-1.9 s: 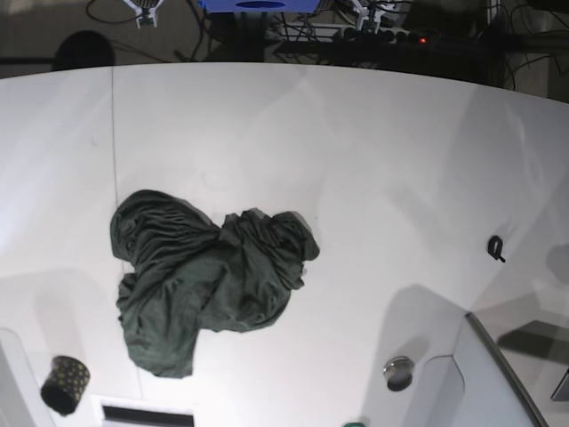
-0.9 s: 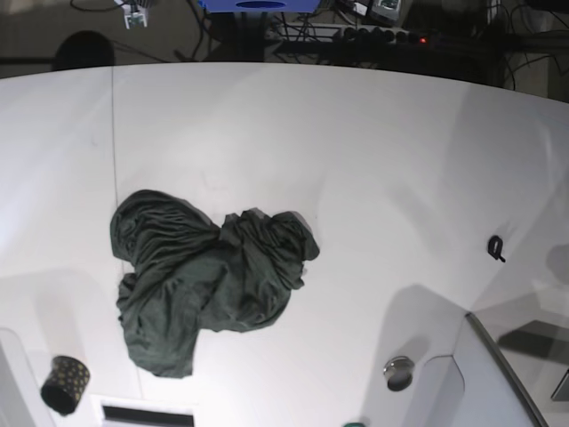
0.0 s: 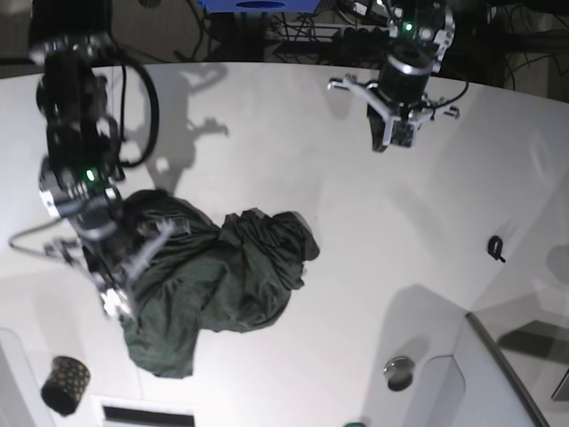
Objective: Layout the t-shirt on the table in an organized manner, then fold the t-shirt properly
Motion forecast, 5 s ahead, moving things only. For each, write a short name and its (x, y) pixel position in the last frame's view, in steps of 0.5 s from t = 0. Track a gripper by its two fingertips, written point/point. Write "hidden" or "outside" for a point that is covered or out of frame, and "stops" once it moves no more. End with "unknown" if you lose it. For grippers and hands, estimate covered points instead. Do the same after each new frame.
dark green t-shirt: (204, 271) (204, 271) (204, 269) (204, 268) (205, 256) (206, 254) (206, 254) (208, 255) (210, 256) (208, 255) (207, 252)
robot's left gripper: (382, 146)/(381, 146) (422, 158)/(422, 158) (418, 159)/(418, 159) (419, 158)/(419, 158) (420, 158)/(420, 158) (419, 155)/(419, 155) (352, 215)/(352, 215) (320, 230)/(319, 230) (328, 245)/(328, 245) (299, 262)/(299, 262) (278, 299)/(250, 301)
robot's right gripper: (144, 269)/(141, 269) (233, 297)/(210, 304) (239, 262)/(213, 270) (245, 232)/(244, 232) (247, 189)/(234, 194) (254, 245)/(220, 256) (237, 252)/(235, 253) (222, 284)/(220, 285) (202, 272)/(201, 272) (198, 266)/(197, 267) (201, 208)/(199, 209)

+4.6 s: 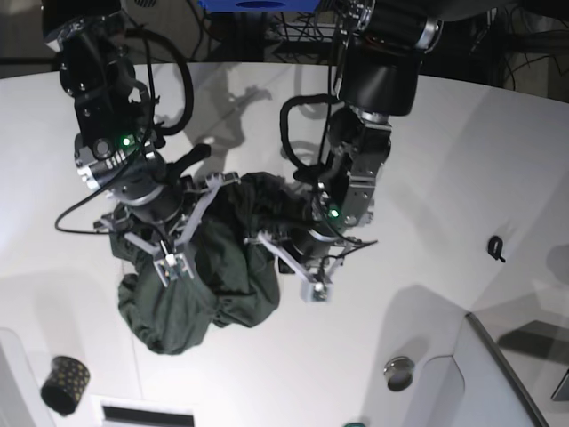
dark green t-shirt: (208, 254) (206, 251) (206, 251) (206, 251) (206, 251) (206, 249) (206, 246) (202, 240) (200, 234) stops
robot's left gripper: (290, 266)/(289, 266) (275, 297)/(245, 296) (270, 323)/(252, 329) (260, 305)/(234, 321) (246, 294)/(219, 309) (243, 285)/(215, 295) (271, 338)/(266, 340) (375, 262)/(375, 262) (402, 218)/(402, 218) (419, 212)/(419, 212) (418, 206)/(418, 206)
robot's right gripper: (200, 243)/(199, 243) (201, 203)/(199, 203) (201, 202)/(199, 202) (201, 204)/(199, 205) (202, 203)/(201, 204) (218, 184)/(217, 185) (205, 192)/(204, 193) (134, 164)/(133, 165) (152, 186)/(110, 193) (215, 262)/(180, 273) (197, 274)/(195, 274)

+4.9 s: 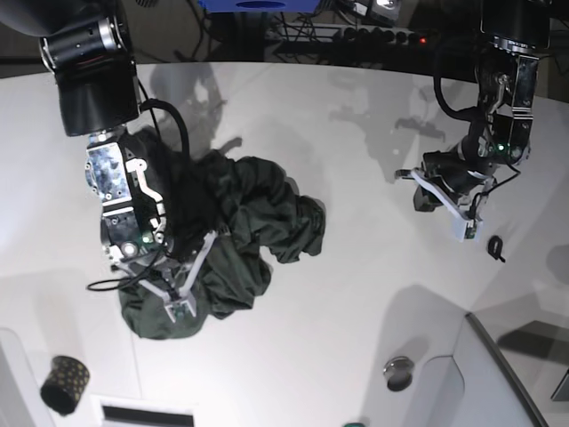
dark green t-shirt: (197, 233) (197, 229) (196, 221) (194, 213) (194, 213) (194, 213) (191, 213) (187, 213) (191, 213) (188, 198) (188, 197)
robot's left gripper: (418, 207)/(418, 207) (417, 207)/(417, 207) (410, 214)/(410, 214) (415, 212)/(410, 212) (416, 211)/(412, 211) (418, 205)/(414, 205) (416, 205)/(411, 205) (415, 205)/(411, 205) (417, 212)/(413, 212) (419, 219)/(414, 219) (421, 203)/(417, 203)
robot's right gripper: (196, 264)/(194, 264) (156, 252)/(153, 253) (130, 153)/(127, 154) (131, 210)/(96, 213) (127, 260)/(99, 257) (126, 274)/(97, 273) (123, 247)/(121, 247) (113, 273)/(112, 273) (157, 158)/(156, 159) (161, 133)/(134, 147) (214, 200)/(186, 218)

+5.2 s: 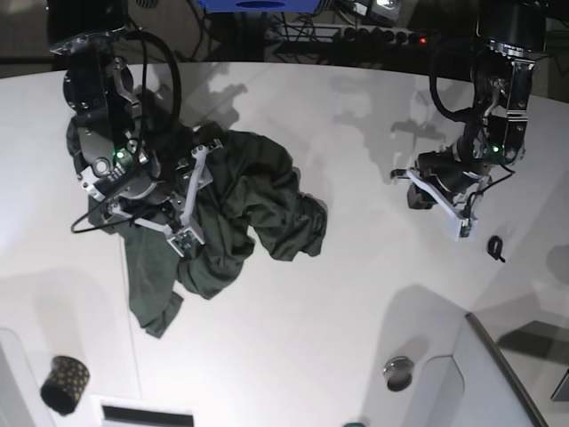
dark green t-shirt: (188, 197) (188, 197) (196, 194) (218, 189) (208, 187) (212, 187) (213, 187) (213, 187) (214, 188) (218, 192) (223, 188)
robot's left gripper: (418, 204)/(413, 204) (304, 229)/(300, 227) (318, 221)/(314, 219) (380, 215)/(376, 213) (404, 221)/(399, 220) (392, 214)/(388, 213) (391, 201)/(386, 199) (390, 197)/(386, 196) (391, 190)/(387, 189) (384, 194)/(379, 193) (368, 190)/(363, 189)
robot's right gripper: (211, 190)/(184, 206) (191, 188)/(166, 200) (139, 205)/(138, 205) (93, 186)/(92, 187) (48, 159)/(47, 159) (59, 169)/(29, 167) (132, 221)/(101, 226) (168, 242)/(139, 246) (178, 239)/(157, 243) (151, 328)/(149, 328) (195, 204)/(193, 205)

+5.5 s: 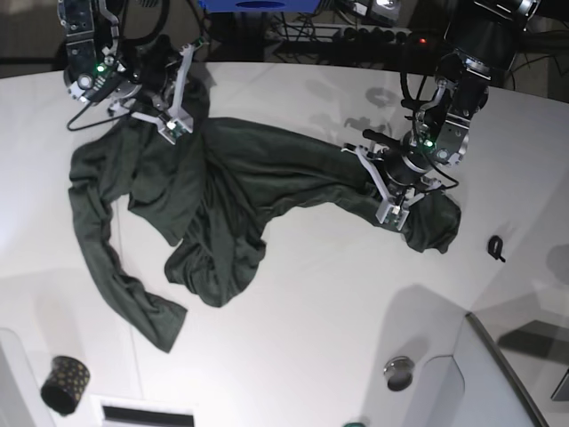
robot's left gripper: (372, 192)/(368, 190) (369, 184)/(365, 182) (369, 170)/(365, 168) (370, 171)/(365, 169) (369, 172)/(365, 170) (369, 170)/(364, 168) (375, 187)/(370, 185) (422, 203)/(417, 202) (389, 194)/(385, 193) (305, 193)/(301, 191) (346, 213)/(342, 211)
robot's right gripper: (199, 89)/(196, 91) (173, 160)/(139, 180) (198, 237)/(168, 246) (198, 235)/(168, 242) (183, 232)/(154, 234) (165, 242)/(164, 242) (172, 268)/(171, 268) (296, 139)/(295, 141) (200, 186)/(166, 207) (92, 199)/(64, 193) (63, 219)/(61, 218)

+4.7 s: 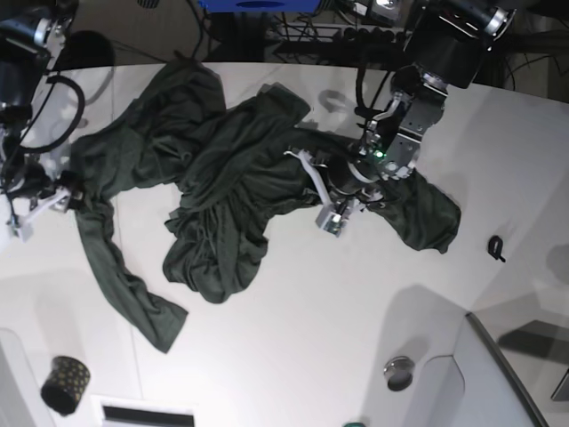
dark green t-shirt: (231, 181) (229, 194) (227, 207) (228, 210) (229, 210) (229, 210) (229, 205) (229, 202) (225, 209) (223, 214) (224, 215)
robot's left gripper: (314, 197)/(309, 195) (348, 218)/(344, 216) (394, 247)/(390, 246) (471, 192)/(467, 192) (491, 156)/(486, 155) (491, 156)/(486, 156) (492, 158)/(487, 158) (447, 168)/(442, 168) (369, 215)/(364, 214) (322, 272)/(318, 271) (417, 310)/(412, 310)
robot's right gripper: (84, 205)/(59, 197) (47, 243)/(46, 242) (8, 246)/(3, 241) (148, 254)/(115, 259) (235, 244)/(205, 251) (219, 240)/(218, 240) (216, 239)/(215, 240) (224, 175)/(222, 176) (243, 230)/(242, 231) (293, 184)/(292, 185) (330, 135)/(326, 142)

